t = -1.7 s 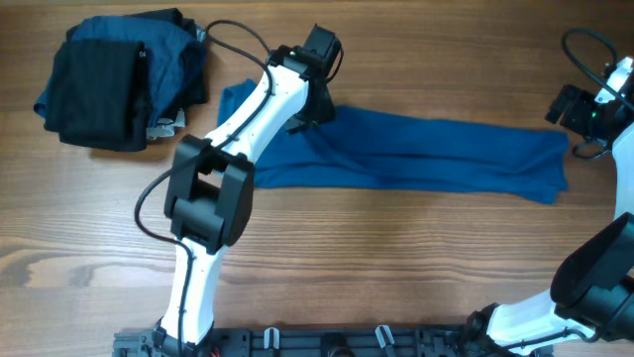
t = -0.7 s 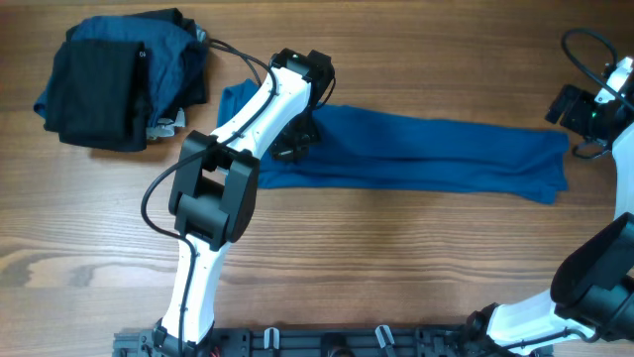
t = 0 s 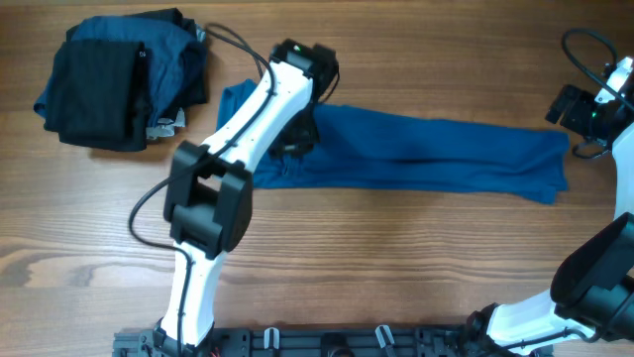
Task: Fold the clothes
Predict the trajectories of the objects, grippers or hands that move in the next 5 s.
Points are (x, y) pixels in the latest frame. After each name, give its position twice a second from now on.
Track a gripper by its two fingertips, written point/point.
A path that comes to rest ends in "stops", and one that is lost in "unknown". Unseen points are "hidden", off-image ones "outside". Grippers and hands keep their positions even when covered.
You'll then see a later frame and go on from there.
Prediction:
robot's left gripper: (273, 157)/(291, 155) (286, 131)/(296, 129) (261, 148)/(261, 148) (235, 157)/(235, 157) (296, 153)/(297, 153) (311, 151)/(311, 151) (320, 132)/(320, 132) (320, 132)/(320, 132) (372, 141)/(372, 141) (384, 173)/(384, 173) (380, 176)/(380, 176)
robot's right gripper: (553, 106)/(600, 127) (554, 106)/(600, 127) (553, 106)/(600, 127) (553, 106)/(600, 127) (553, 106)/(600, 127) (547, 108)/(591, 131) (463, 143)/(463, 143) (430, 165)/(430, 165) (427, 162)/(427, 162) (432, 164)/(432, 164) (490, 165)/(490, 165)

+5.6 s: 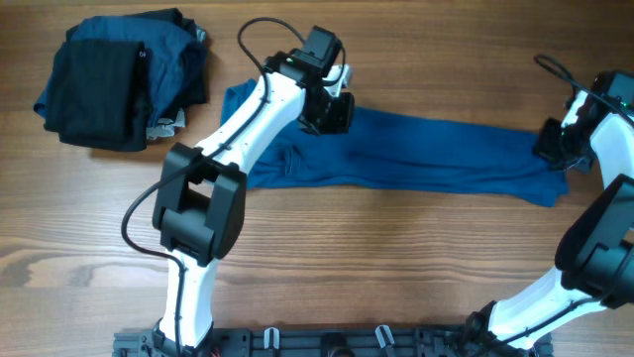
blue shirt: (382, 149) (382, 149) (382, 149) (382, 149) (382, 149) (382, 149) (384, 147) (408, 142) (424, 140) (382, 141) (382, 141)
robot's left gripper: (346, 128)/(346, 128) (292, 109)/(292, 109) (276, 105)/(276, 105) (271, 105)/(271, 105) (263, 106)/(272, 105) (248, 106)/(263, 103) (216, 108)/(229, 102) (209, 109)/(222, 103) (190, 110)/(202, 103) stops
robot's right gripper: (546, 157)/(546, 157) (560, 176)/(560, 176) (561, 150)/(561, 150) (530, 173)/(530, 173) (568, 122)/(584, 131) (545, 162)/(568, 171) (544, 158)/(572, 170) (576, 146)/(577, 146) (592, 99)/(593, 99) (421, 120)/(422, 121) (395, 99)/(433, 99)

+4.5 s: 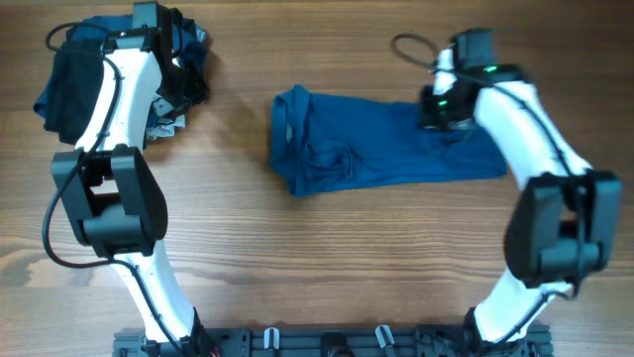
blue shirt: (382, 141) (382, 141) (382, 141) (382, 141) (382, 141) (382, 141) (382, 141) (382, 141) (382, 141) (393, 139) (447, 133)
robot's left gripper: (190, 109)/(202, 102) (188, 112)/(204, 103) (188, 114)/(204, 105) (188, 114)/(204, 105) (188, 114)/(204, 105) (188, 114)/(204, 105) (188, 114)/(204, 105) (187, 115)/(205, 104) (208, 112)/(229, 102) (210, 109)/(234, 98) (209, 107)/(235, 95)
robot's right gripper: (421, 120)/(422, 121) (395, 99)/(433, 99) (409, 145)/(409, 145) (389, 124)/(390, 124) (398, 104)/(399, 104) (397, 115)/(398, 115) (389, 160)/(389, 160) (463, 104)/(503, 108) (473, 147)/(506, 149) (489, 145)/(490, 145) (534, 97)/(535, 97)

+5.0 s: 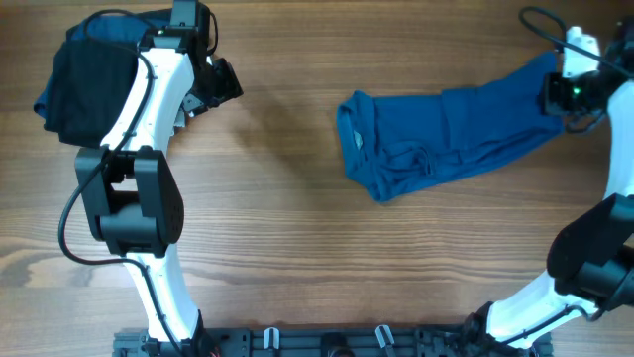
blue shirt: (447, 133) (405, 140) (399, 144) stops
robot's left gripper: (209, 107)/(235, 95) (209, 105)/(235, 94) (208, 105)/(236, 93) (287, 85)/(287, 85) (354, 108)/(354, 108) (352, 118)/(352, 118) (353, 95)/(353, 95) (352, 96)/(352, 96) (347, 89)/(347, 89) (364, 87)/(364, 87) (361, 102)/(361, 102)
robot's right gripper: (534, 97)/(535, 97) (422, 111)/(423, 110) (341, 152)/(357, 143) (430, 84)/(431, 84) (425, 107)/(426, 107) (419, 111)/(419, 111) (395, 141)/(395, 141) (371, 184)/(371, 184) (376, 168)/(376, 168) (441, 149)/(441, 149) (439, 175)/(439, 175)

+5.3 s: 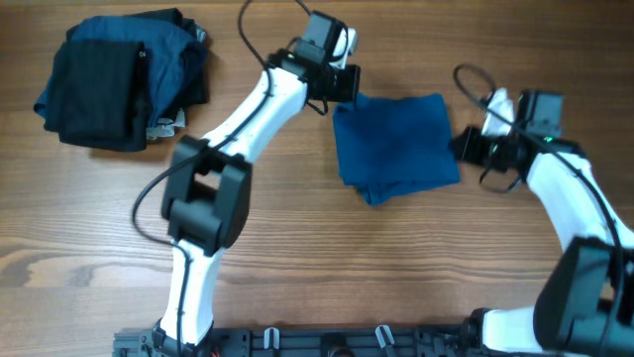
blue shirt: (395, 146) (395, 146) (395, 146) (395, 146) (395, 146) (395, 146) (396, 144) (364, 128) (273, 91) (182, 55) (128, 39)
robot's left gripper: (354, 85)/(354, 85) (337, 115)/(337, 115) (329, 117)/(332, 117) (323, 108)/(369, 106) (330, 136)/(375, 137) (332, 148)/(375, 146) (360, 149)/(361, 149) (349, 94)/(351, 94) (289, 18)/(290, 17) outside (78, 26)/(79, 25)
robot's right gripper: (451, 139)/(451, 139) (449, 105)/(449, 105) (462, 105)/(470, 108) (524, 121)/(555, 146) stops

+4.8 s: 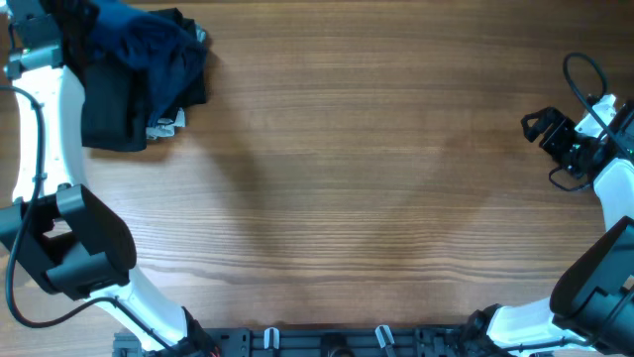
blue shirt: (127, 33) (131, 49) (131, 62) (125, 68) (120, 75) stops
robot's left gripper: (73, 12)/(74, 10) (69, 24)/(70, 22) (76, 96)/(99, 53) (48, 48)/(49, 45) (68, 98)/(68, 98) (84, 70)/(85, 69) (151, 95)/(151, 95) (170, 99)/(170, 99) (108, 43)/(110, 41) (90, 55)/(90, 54) (115, 13)/outside

